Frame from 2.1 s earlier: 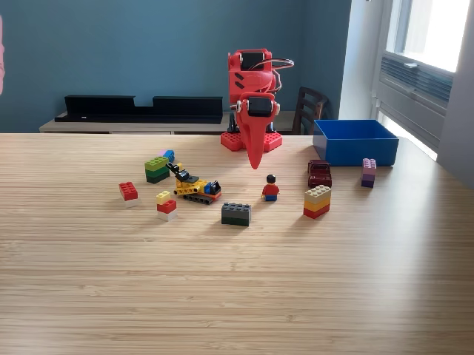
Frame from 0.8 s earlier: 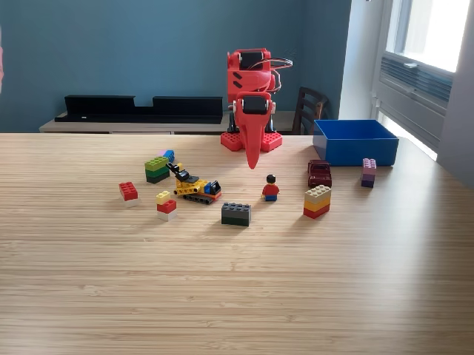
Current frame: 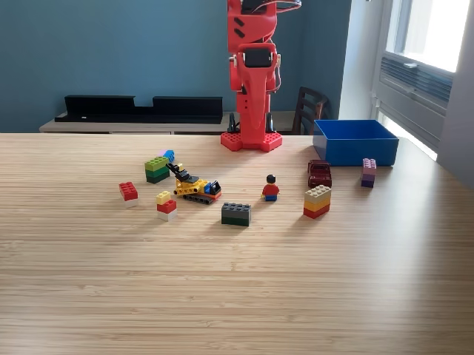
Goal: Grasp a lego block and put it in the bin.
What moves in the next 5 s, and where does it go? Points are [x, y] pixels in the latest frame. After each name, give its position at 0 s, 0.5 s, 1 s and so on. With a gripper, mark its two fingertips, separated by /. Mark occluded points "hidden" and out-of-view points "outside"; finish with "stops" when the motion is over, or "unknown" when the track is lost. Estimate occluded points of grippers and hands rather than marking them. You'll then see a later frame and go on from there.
tan, yellow and red lego stack: [317, 202] [317, 202] [317, 202] [317, 202] [317, 202] [320, 203] [346, 156] [371, 108] [363, 94] [356, 105] [354, 129]
gripper: [258, 131]/[257, 128] [258, 142]/[257, 145] [261, 143]/[261, 147] [285, 154]/[293, 163] [315, 195]/[334, 212] [323, 211]/[328, 215] [329, 191]/[333, 194] [379, 126]/[386, 126] [359, 103]/[366, 104] [353, 115]/[358, 116] [351, 117]/[361, 118]

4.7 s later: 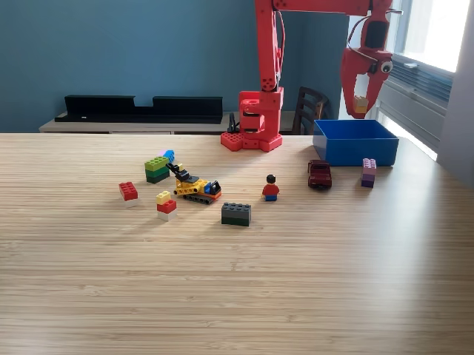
tan, yellow and red lego stack: [360, 107] [350, 143] [350, 143] [350, 143] [350, 143] [350, 143] hidden hidden hidden hidden hidden
gripper: [353, 115]/[359, 116] [351, 118]/[371, 119] [354, 121]/[354, 121] [300, 142]/[300, 142] [267, 150]/[267, 150] [269, 152]/[269, 152] [294, 161]/[315, 169] [303, 159]/[332, 166] [304, 160]/[334, 166] [296, 172]/[324, 180] [306, 184]/[319, 188]

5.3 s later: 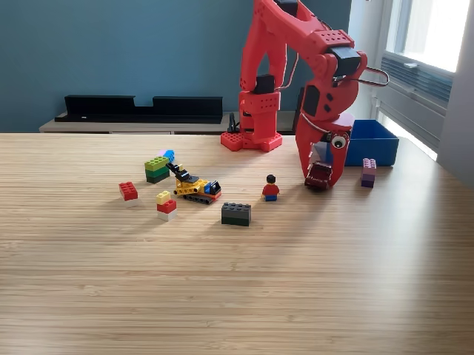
dark red toy car: [318, 175] [327, 143] [343, 118] [350, 113] [347, 131] [344, 142] stops
gripper: [309, 184]/[322, 188] [315, 152]/[329, 157] [342, 117]/[357, 119] [341, 118]/[354, 120] [339, 136]/[352, 138] [344, 130]/[364, 132] [366, 106]/[366, 106] [292, 133]/[292, 133] [288, 141]/[288, 141] [273, 151]/[273, 151] [259, 165]/[261, 168]

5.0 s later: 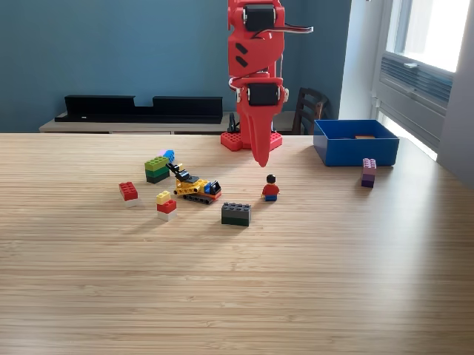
lego minifigure with red shirt: [270, 189] [270, 189] [270, 189] [270, 189] [271, 188] [275, 185] [307, 148] [335, 130] [350, 133] [364, 136] hidden
gripper: [259, 165]/[261, 168] [270, 169]/[274, 174] [266, 184]/[271, 191] [266, 193]/[270, 199] [266, 193]/[268, 197] [273, 192]/[274, 193] [296, 159]/[297, 160] [354, 110]/[356, 110] [366, 106]/[368, 106] [362, 122]/[365, 122] [374, 121]/[391, 121]

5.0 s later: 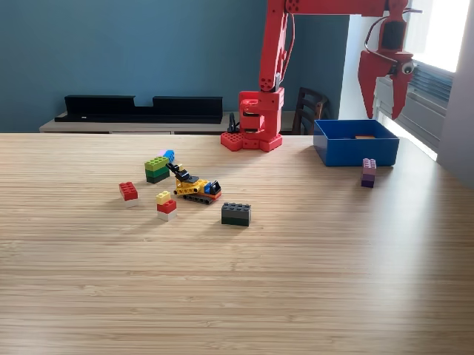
gripper: [374, 121]/[391, 121] [357, 130]/[357, 130] [313, 139]/[313, 139] [308, 147]/[308, 147] [279, 154]/[279, 154] [215, 163]/[210, 166] [203, 166]/[190, 174] [207, 169]/[195, 178] [202, 174]/[190, 183] [206, 190]/[195, 202] [204, 192]/[196, 200]

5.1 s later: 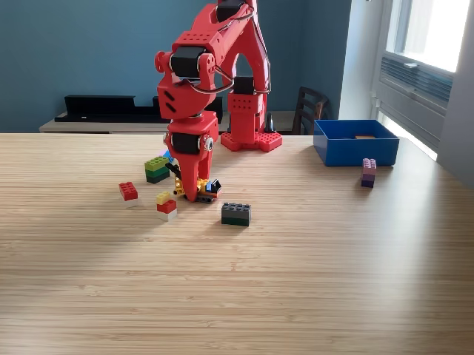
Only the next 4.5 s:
yellow lego excavator: [196, 185] [200, 156] [310, 134] [378, 116] [382, 119] [370, 139] stops
gripper: [203, 191]/[195, 200] [207, 165]/[200, 173] [312, 146]/[319, 153] [377, 120]/[393, 123] [369, 117]/[384, 119] [363, 122]/[380, 126] [381, 115]/[381, 115] [287, 136]/[287, 136] [280, 136]/[280, 136] [239, 134]/[239, 134]

